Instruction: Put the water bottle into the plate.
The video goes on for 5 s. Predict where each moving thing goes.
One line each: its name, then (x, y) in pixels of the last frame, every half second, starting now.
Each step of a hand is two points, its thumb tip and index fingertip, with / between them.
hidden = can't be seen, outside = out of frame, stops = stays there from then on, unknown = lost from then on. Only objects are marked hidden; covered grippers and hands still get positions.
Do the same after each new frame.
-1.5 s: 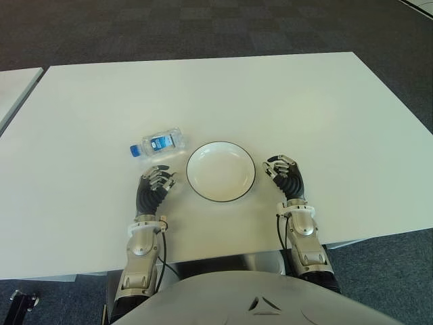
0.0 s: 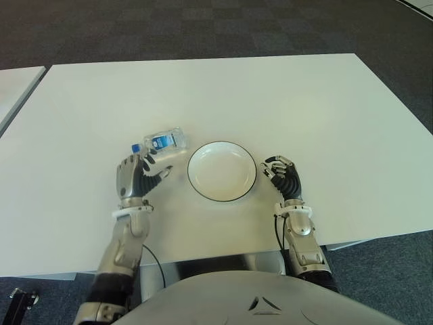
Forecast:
clear water bottle with blue cap and label: (160, 143) (160, 143) (160, 143) (160, 143) (160, 143) (159, 142) (158, 139) (155, 137) (154, 135) (152, 134) (149, 133)
left robot hand: (171, 167)/(156, 152) (172, 153)/(153, 130) (173, 139)/(150, 108) (174, 139)/(155, 110) (180, 148)/(167, 121) (184, 152)/(175, 125) (182, 150)/(175, 124) (177, 150)/(170, 123) (175, 150)/(167, 123) (174, 147)/(166, 122) (172, 145)/(165, 122)

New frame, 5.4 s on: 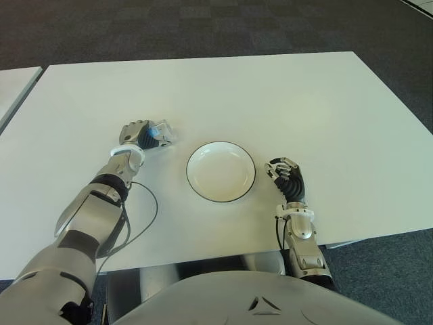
clear water bottle with blue cap and label: (147, 133) (149, 131) (155, 123) (166, 112) (179, 106) (197, 117) (211, 140) (213, 160) (216, 160) stops
left robot hand: (170, 143)/(164, 122) (172, 140)/(165, 120) (179, 133)/(169, 112) (190, 125)/(177, 99) (203, 122)/(188, 90) (220, 137)/(210, 100) (228, 161)/(226, 125) (222, 180)/(225, 148) (225, 179)/(228, 149) (225, 180)/(231, 150) (226, 182)/(243, 149)

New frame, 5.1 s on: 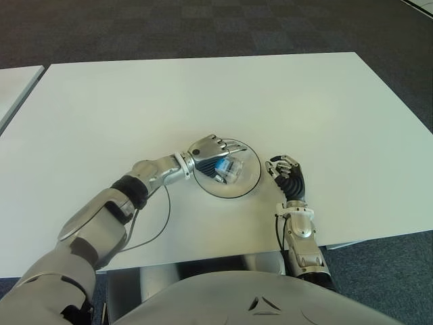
clear water bottle with blue cap and label: (219, 163) (220, 166) (220, 166) (220, 167) (220, 171) stops
left robot hand: (226, 183)/(246, 148) (229, 188)/(248, 152) (232, 186)/(250, 149) (235, 185)/(251, 147) (238, 177)/(254, 136) (239, 168)/(252, 124) (238, 162)/(249, 117) (228, 155)/(232, 108) (207, 153)/(202, 106) (190, 150)/(173, 112) (178, 156)/(153, 132)

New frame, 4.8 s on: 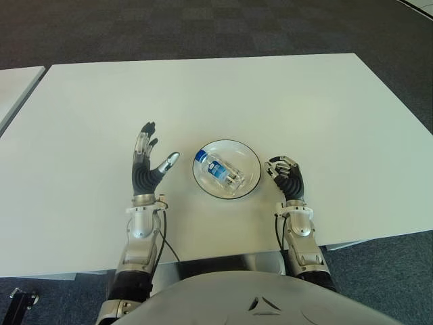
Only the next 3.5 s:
left robot hand: (179, 154)/(154, 127) (176, 159)/(152, 138) (173, 165)/(149, 150) (172, 170)/(150, 159) (175, 169)/(160, 163) (176, 169)/(165, 163) stops

